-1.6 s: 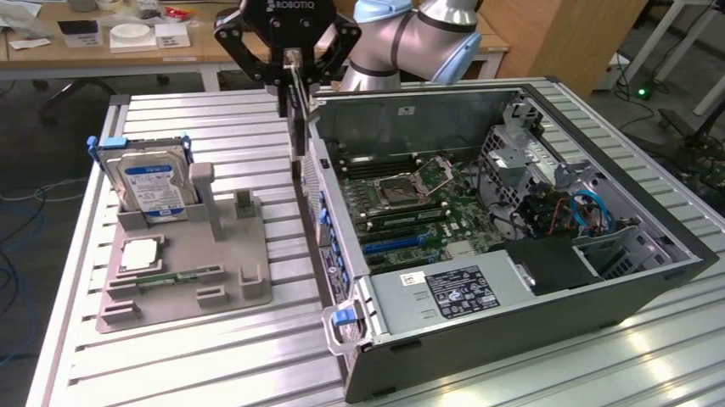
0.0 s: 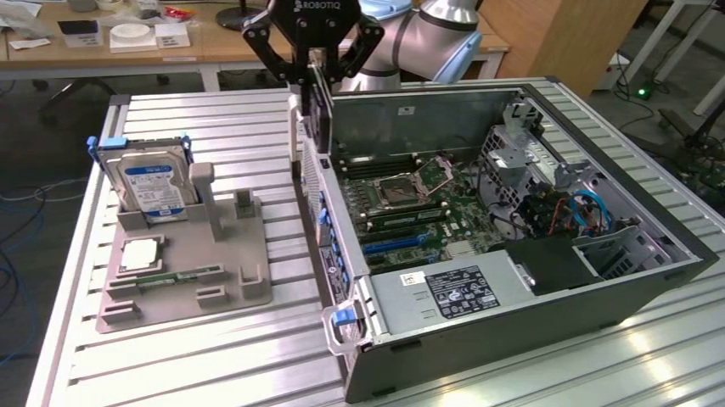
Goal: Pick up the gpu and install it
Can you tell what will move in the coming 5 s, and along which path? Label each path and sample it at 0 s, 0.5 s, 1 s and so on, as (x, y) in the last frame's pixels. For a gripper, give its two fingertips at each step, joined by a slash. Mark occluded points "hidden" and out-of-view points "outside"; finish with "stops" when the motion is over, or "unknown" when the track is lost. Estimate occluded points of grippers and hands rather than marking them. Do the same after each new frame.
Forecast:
graphics card: (321, 98) (325, 98) (330, 98) (334, 98) (339, 98) (344, 98) (348, 98) (352, 98) (357, 97) (365, 97) (373, 96)
gripper: (322, 113)/(306, 114) (326, 112)/(310, 113) (330, 112)/(314, 113) (333, 112)/(317, 113) (338, 112)/(322, 113) (342, 112)/(326, 113) (345, 112)/(329, 113) (349, 112)/(333, 113) (355, 112)/(339, 113) (362, 112)/(346, 113) (369, 111)/(354, 112)

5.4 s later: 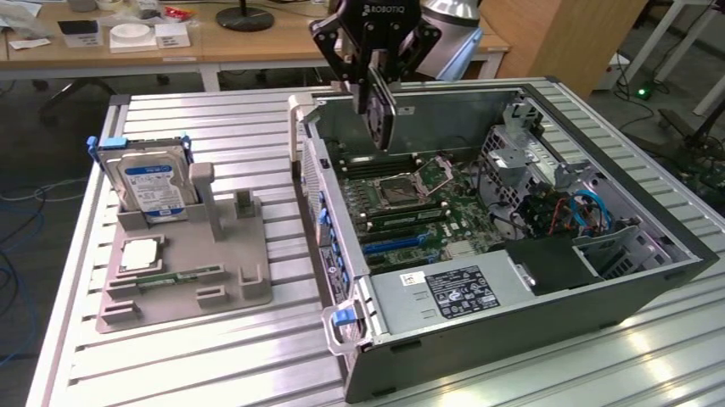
graphics card: (379, 96) (387, 96) (394, 95) (401, 94) (408, 94) (412, 93) (417, 93) (421, 93) (427, 93) (433, 92) (440, 92)
gripper: (375, 111)/(360, 112) (383, 110)/(368, 111) (390, 110)/(375, 111) (396, 109)/(381, 111) (400, 109)/(386, 110) (405, 109)/(391, 110) (409, 109)/(395, 110) (413, 109)/(398, 110) (417, 109)/(403, 110) (423, 108)/(409, 109) (430, 108)/(416, 109)

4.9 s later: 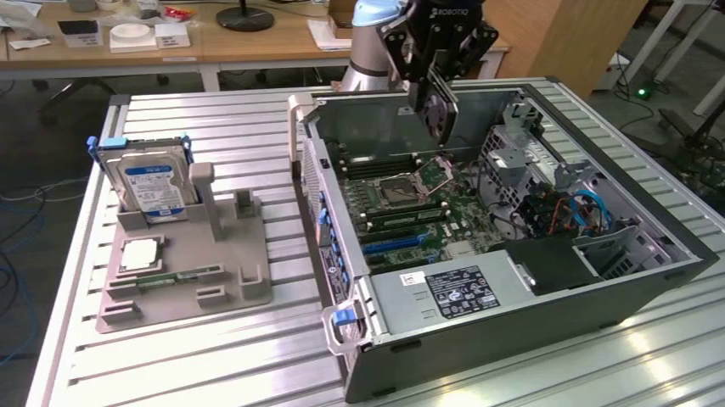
graphics card: (438, 92) (445, 92) (452, 91) (458, 91) (464, 91) stops
gripper: (428, 108)/(414, 109) (435, 107)/(421, 109) (443, 107)/(429, 108) (450, 106)/(437, 107) stops

